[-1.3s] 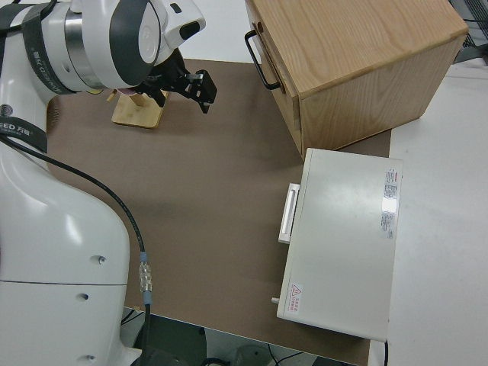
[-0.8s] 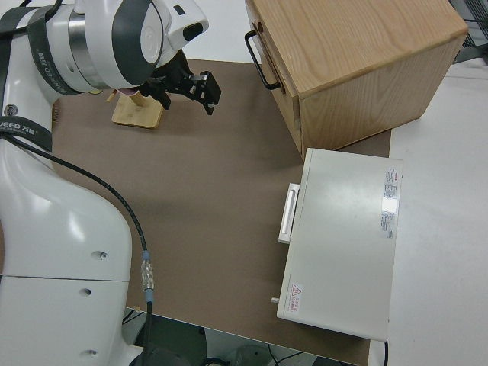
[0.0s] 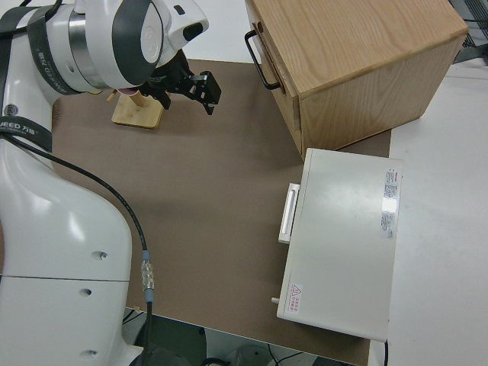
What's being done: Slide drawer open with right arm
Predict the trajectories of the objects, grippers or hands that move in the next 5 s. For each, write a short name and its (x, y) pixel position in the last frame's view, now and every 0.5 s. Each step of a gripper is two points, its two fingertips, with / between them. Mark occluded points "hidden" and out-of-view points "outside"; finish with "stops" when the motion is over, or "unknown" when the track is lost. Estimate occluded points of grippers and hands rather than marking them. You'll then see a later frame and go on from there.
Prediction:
wooden drawer with black handle: (271, 59) (271, 59) (271, 59) (271, 59) (271, 59) (271, 59) (271, 59) (267, 63) (255, 75) (245, 78) (235, 80)
small green box: hidden hidden hidden hidden hidden hidden hidden hidden (258, 88) (239, 94) (220, 101)
black robot gripper: (210, 114)/(167, 108) (207, 102)/(170, 106) (204, 90)/(173, 105) (224, 78)/(204, 98) (244, 66)/(235, 92) (260, 57)/(260, 84) (261, 59)/(262, 74) (252, 64)/(253, 72) (220, 75)/(222, 83) (200, 82)/(203, 90) (181, 89)/(183, 96)

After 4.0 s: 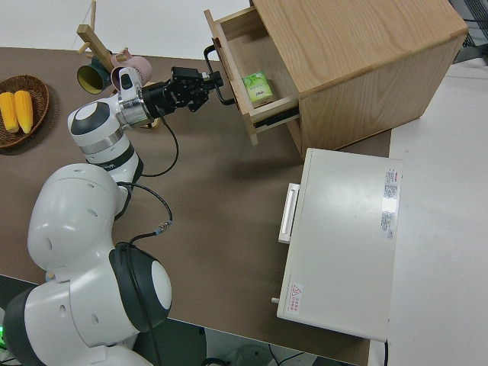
wooden drawer with black handle: (255, 75) (245, 78) (235, 80) (226, 83) stops
small green box: (258, 88) (239, 94) (220, 101) (202, 108) (202, 111) stops
black robot gripper: (220, 75)/(222, 83) (200, 82)/(203, 90) (181, 89)/(183, 96) (162, 95)/(165, 102) (149, 87)/(159, 104) (138, 89)/(147, 109) (128, 101)/(130, 118) (118, 113)/(112, 127) (126, 115)/(106, 123) (151, 113)/(119, 115) (184, 113)/(146, 111)

